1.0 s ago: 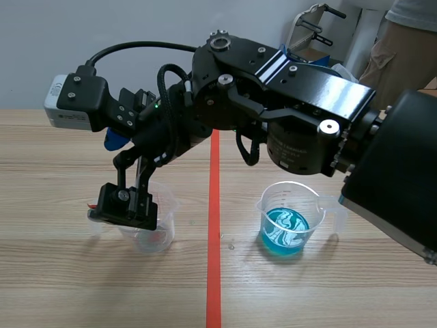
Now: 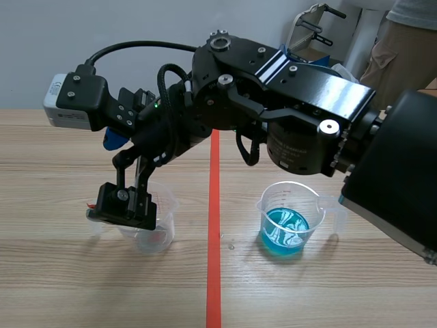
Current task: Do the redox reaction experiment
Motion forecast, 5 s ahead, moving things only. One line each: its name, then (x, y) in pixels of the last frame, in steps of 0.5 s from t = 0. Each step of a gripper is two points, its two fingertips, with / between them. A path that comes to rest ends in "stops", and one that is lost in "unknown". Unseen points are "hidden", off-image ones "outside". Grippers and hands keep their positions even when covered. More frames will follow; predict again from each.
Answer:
metal strip with red tape: (113, 213) (113, 213) (113, 213) (112, 212) (113, 211) (122, 213) (135, 217) (142, 222) (149, 226) stops
robot's left gripper: outside outside outside outside outside outside outside outside/(11, 321) outside/(33, 244) outside/(45, 221) outside/(51, 168)
robot's right gripper: (92, 209)/(108, 146) (92, 209)/(108, 146) (92, 209)/(108, 146) (92, 209)/(108, 146) (89, 208)/(106, 145) (88, 207)/(105, 144) (87, 185)/(110, 123) (116, 175)/(155, 101) (220, 153)/(279, 94) (303, 165)/(374, 116) (306, 186)/(381, 134)

